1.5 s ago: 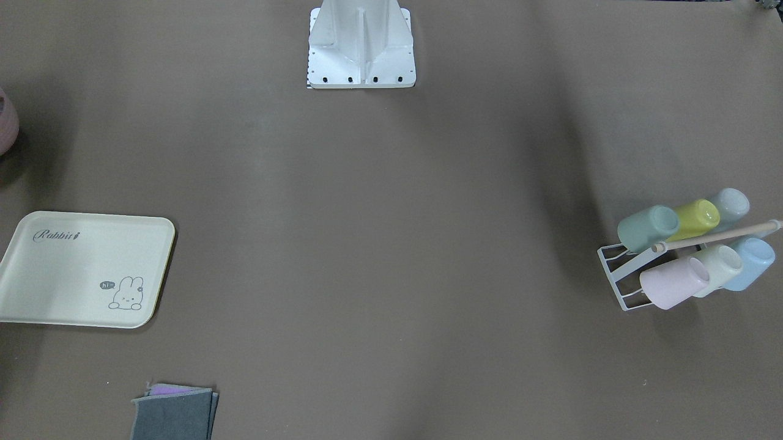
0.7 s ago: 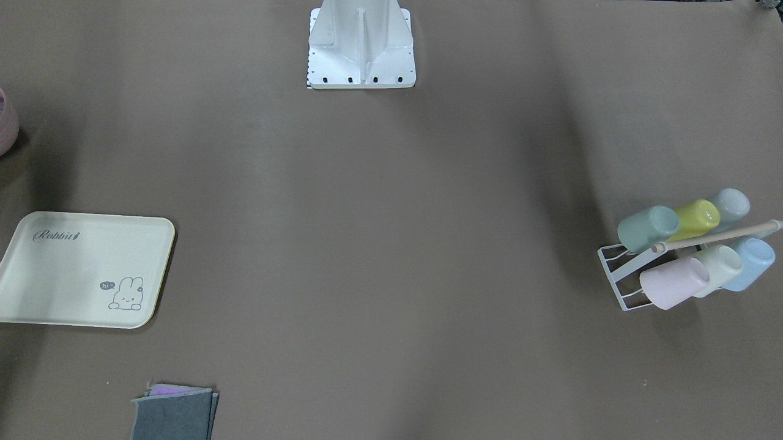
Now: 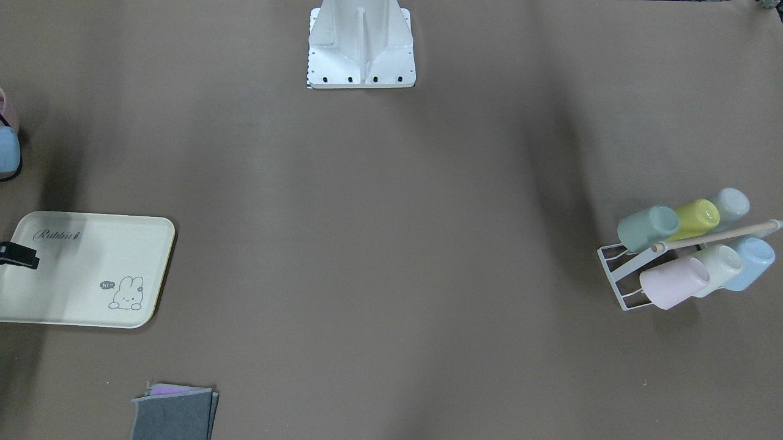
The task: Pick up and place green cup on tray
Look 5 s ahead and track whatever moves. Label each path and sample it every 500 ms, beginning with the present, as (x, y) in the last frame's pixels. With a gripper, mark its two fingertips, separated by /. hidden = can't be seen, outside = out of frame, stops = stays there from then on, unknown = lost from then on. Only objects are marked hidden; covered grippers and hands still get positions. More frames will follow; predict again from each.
cream rabbit tray: (84, 269) (84, 269) (84, 269) (84, 269) (83, 268) (83, 264) (92, 252) (105, 237) (162, 224) (219, 211) (272, 200)
robot's left gripper: outside outside outside/(774, 131) (722, 130)/(670, 121) (627, 131)/(578, 112) (591, 141)/(556, 115) (589, 153)/(574, 128) (595, 166)/(602, 145) (616, 180)/(636, 160) (615, 195)/(642, 175) (618, 203)/(647, 183)
robot's right gripper: (39, 265)/outside (29, 254)/outside (19, 251)/outside (18, 251)/outside (20, 251)/(5, 250) (16, 250)/(12, 249) (18, 244)/(15, 244) (25, 218)/(23, 218) (52, 198)/(50, 198) (123, 192)/(121, 192) (214, 187)/(212, 188)

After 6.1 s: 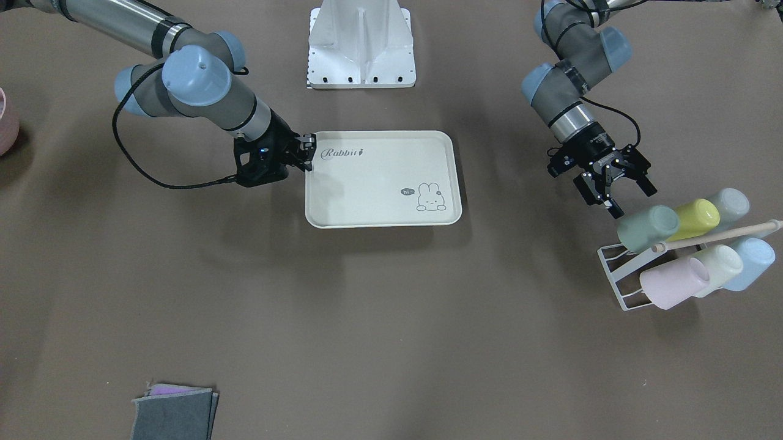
cream rabbit tray: (383, 178) (400, 183) (399, 190) (396, 196) stops
green cup: (648, 227) (648, 227) (649, 227) (650, 226) (655, 223) (655, 217) (645, 207) (635, 197) (608, 190) (523, 192) (440, 194)
robot's left gripper: (625, 218)/(655, 197) (630, 230)/(658, 207) (635, 239)/(663, 216) (640, 247)/(666, 223) (649, 248)/(668, 230) (660, 238)/(679, 220) (692, 201)/(713, 185) (685, 190)/(695, 187) (614, 205)/(600, 206) (520, 218)/(496, 208) (448, 218)/(425, 199)
robot's right gripper: (319, 169)/(317, 169) (328, 172)/(326, 173) (324, 181)/(317, 182) (319, 182)/(281, 188) (255, 193)/(215, 204) (176, 197)/(135, 211) (93, 177)/(49, 188) (55, 159)/(6, 163) (16, 155)/outside outside outside

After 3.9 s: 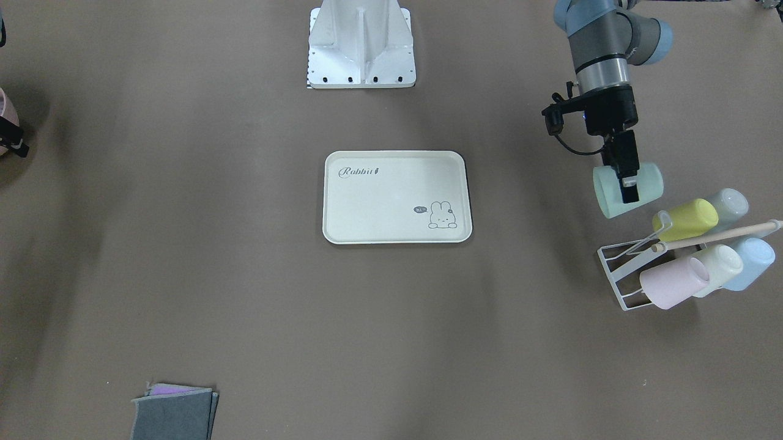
green cup: (628, 189) (543, 192) (459, 194) (421, 188) (395, 180) (383, 179) (381, 184) (382, 186) (392, 184) (401, 181) (403, 181)
robot's left gripper: (633, 202)/(626, 204) (542, 217)/(519, 210) (460, 216)/(436, 199) (410, 210)/(391, 187) (386, 195)/(371, 170) (375, 201)/(360, 175) (376, 203)/(362, 178) (385, 208)/(368, 182) (398, 208)/(377, 177) (412, 199)/(390, 167) (422, 184)/(401, 151)
robot's right gripper: (27, 156)/outside outside outside stops

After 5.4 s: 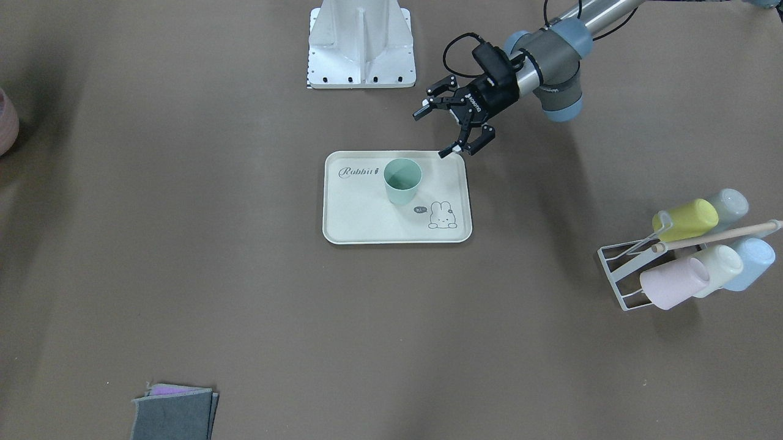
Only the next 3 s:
robot's left gripper: (439, 155)/(415, 121) (486, 181)/(449, 150) (601, 266)/(540, 245) outside/(762, 290) outside outside outside

